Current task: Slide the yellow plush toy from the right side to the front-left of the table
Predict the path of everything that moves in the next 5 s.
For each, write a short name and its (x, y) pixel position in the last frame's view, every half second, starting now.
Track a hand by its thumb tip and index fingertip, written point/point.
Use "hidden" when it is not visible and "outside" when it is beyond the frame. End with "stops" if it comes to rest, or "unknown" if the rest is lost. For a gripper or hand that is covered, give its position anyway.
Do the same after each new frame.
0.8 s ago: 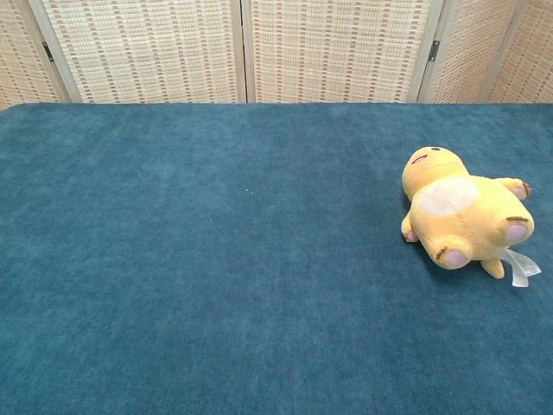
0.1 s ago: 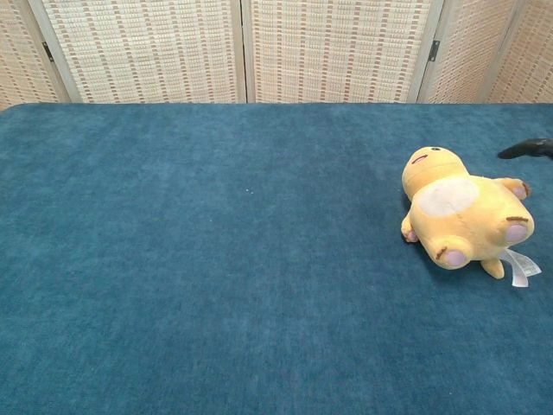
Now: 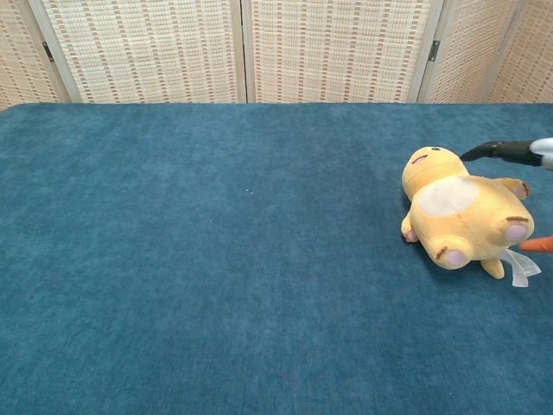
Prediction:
yellow plush toy: (463, 210) (455, 206) (331, 233) (250, 262) (240, 281) (244, 279) (244, 279) (244, 279) (242, 284) (217, 278) (105, 251)
left robot hand: outside outside outside outside outside outside (110, 304)/(192, 184) (167, 306)/(247, 198) (227, 314)/(296, 237) (212, 308)/(266, 254) (97, 274)/(156, 220)
right robot hand: (521, 246)/(461, 158) (463, 225)/(429, 184) (342, 255)/(303, 207) (260, 287)/(214, 235) (280, 310)/(213, 230) (435, 289)/(355, 151) outside outside outside outside outside

